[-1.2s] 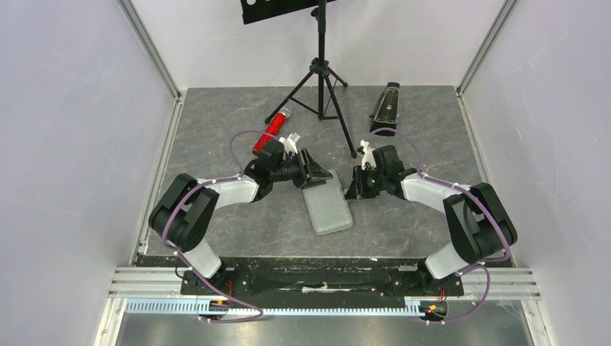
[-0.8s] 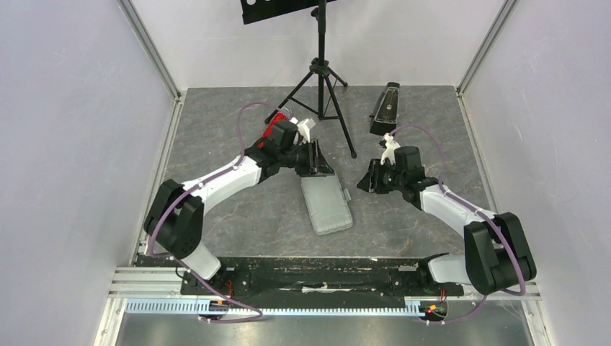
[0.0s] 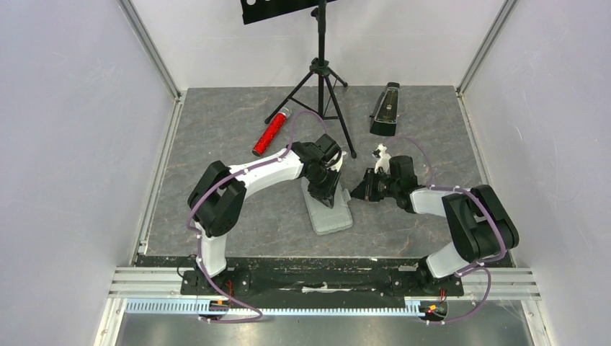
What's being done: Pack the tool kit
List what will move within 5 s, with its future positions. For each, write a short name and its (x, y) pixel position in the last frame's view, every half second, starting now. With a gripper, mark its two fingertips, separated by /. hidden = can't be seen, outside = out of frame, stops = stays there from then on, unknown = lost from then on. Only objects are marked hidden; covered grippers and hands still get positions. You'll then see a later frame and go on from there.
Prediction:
grey plastic tool case: (327, 203) (327, 203) (322, 206) (316, 213) (313, 219) stops
robot's left gripper: (329, 205)/(331, 206) (329, 206)/(331, 207) (331, 207)/(332, 207) (332, 213)/(332, 213) (326, 209)/(330, 209) (288, 199)/(302, 198) (285, 205)/(295, 204) (289, 203)/(297, 202) (283, 200)/(296, 199) (274, 218)/(294, 208) (287, 227)/(302, 217)
robot's right gripper: (350, 194)/(351, 194) (343, 197)/(344, 197) (341, 198)/(341, 198) (330, 205)/(330, 205) (327, 201)/(327, 201) (323, 191)/(330, 185) (311, 206)/(318, 196) (313, 201)/(313, 201) (310, 206)/(317, 195) (312, 206)/(325, 191) (314, 212)/(323, 202)

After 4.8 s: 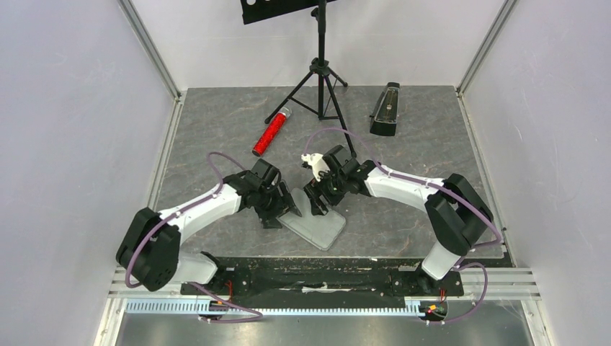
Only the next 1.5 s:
grey plastic tool case: (311, 219) (314, 218) (314, 218) (326, 197)
robot's left gripper: (282, 225)/(299, 214) (291, 226)/(304, 217) (292, 226)/(304, 217) (300, 195)/(313, 186)
robot's right gripper: (313, 212)/(325, 199) (316, 211)/(323, 203) (315, 212)/(322, 204) (336, 185)/(354, 176)

